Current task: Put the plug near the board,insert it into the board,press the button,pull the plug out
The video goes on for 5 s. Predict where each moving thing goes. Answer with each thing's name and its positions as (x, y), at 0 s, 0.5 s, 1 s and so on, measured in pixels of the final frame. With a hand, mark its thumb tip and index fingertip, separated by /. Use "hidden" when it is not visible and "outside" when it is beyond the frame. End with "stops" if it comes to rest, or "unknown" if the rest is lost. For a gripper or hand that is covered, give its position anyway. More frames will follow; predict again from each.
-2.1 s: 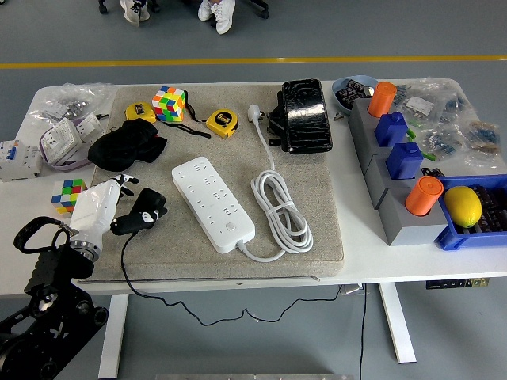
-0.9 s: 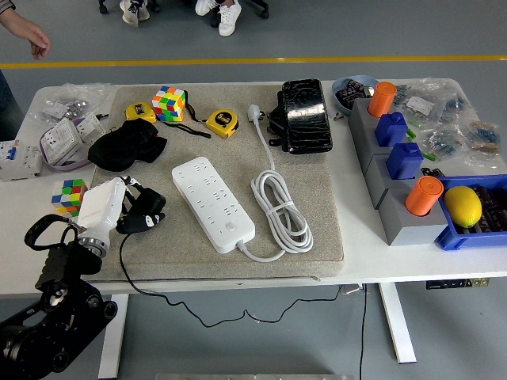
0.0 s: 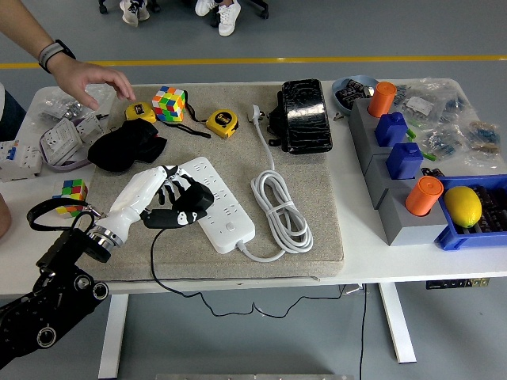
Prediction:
black power adapter plug: (194, 200) (190, 200) (188, 202) (185, 203) (185, 206) (185, 207) (185, 207) (185, 207) (185, 207) (186, 206) (191, 204)
white and black robot hand: (206, 214)/(195, 184) (201, 213)/(192, 183) (199, 215)/(190, 185) (197, 216)/(189, 187) (196, 218)/(189, 188) (200, 215)/(189, 184) (201, 209)/(189, 177) (204, 229)/(193, 188) (204, 235)/(196, 192) (205, 236)/(199, 193) (217, 234)/(208, 193)
human hand: (97, 108)/(128, 99) (168, 176)/(217, 161) (172, 184)/(215, 165) stops

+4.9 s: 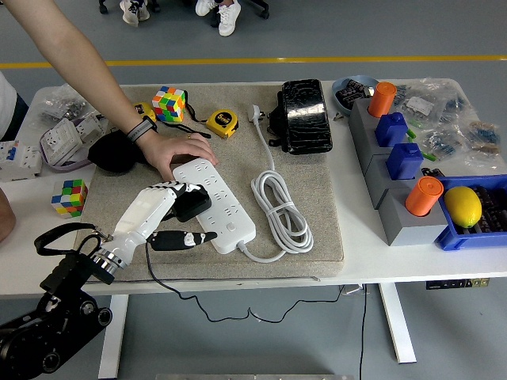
white and black robot hand: (216, 235)/(207, 193) (222, 231)/(212, 191) (230, 220)/(220, 178) (245, 237)/(238, 195) (234, 257)/(244, 214) (219, 268)/(235, 223) (215, 271)/(232, 226) (229, 261)/(238, 215) (218, 198)/(217, 174) (195, 172)/(191, 154) (198, 172)/(194, 154)

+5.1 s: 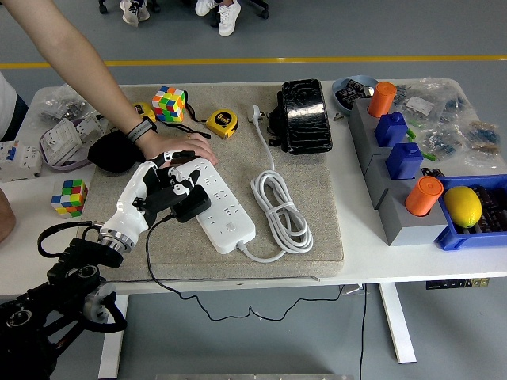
white and black robot hand: (198, 173)/(195, 154) (234, 218)/(242, 193) (220, 264)/(237, 222) (217, 265)/(234, 224) (215, 268)/(234, 227) (230, 245)/(242, 205) (221, 203)/(215, 176) (210, 213)/(200, 176) (206, 214)/(195, 178) (199, 217)/(191, 185) (201, 209)/(194, 178)

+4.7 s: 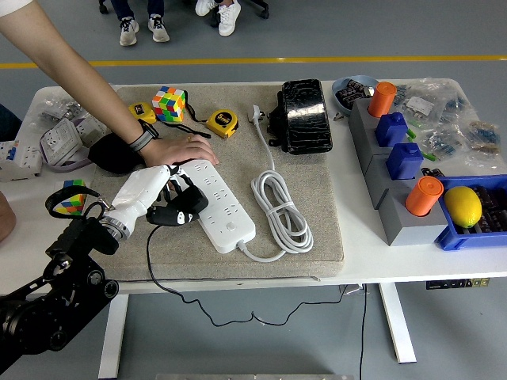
black power adapter plug: (188, 203) (191, 192) (162, 196) (154, 205) (153, 211) stops
white and black robot hand: (199, 217)/(192, 185) (203, 204)/(195, 173) (173, 207)/(166, 177) (165, 215)/(156, 186) (169, 203)/(153, 174) (143, 167)/(132, 153) (117, 147)/(111, 144) (112, 150)/(106, 146) (109, 152)/(103, 148) (100, 152)/(94, 149) (90, 149)/(84, 145)
human hand: (176, 189)/(216, 165) (175, 188)/(216, 165) (173, 187)/(216, 165) (173, 184)/(216, 163) (50, 91)/(67, 95) outside outside outside outside outside outside

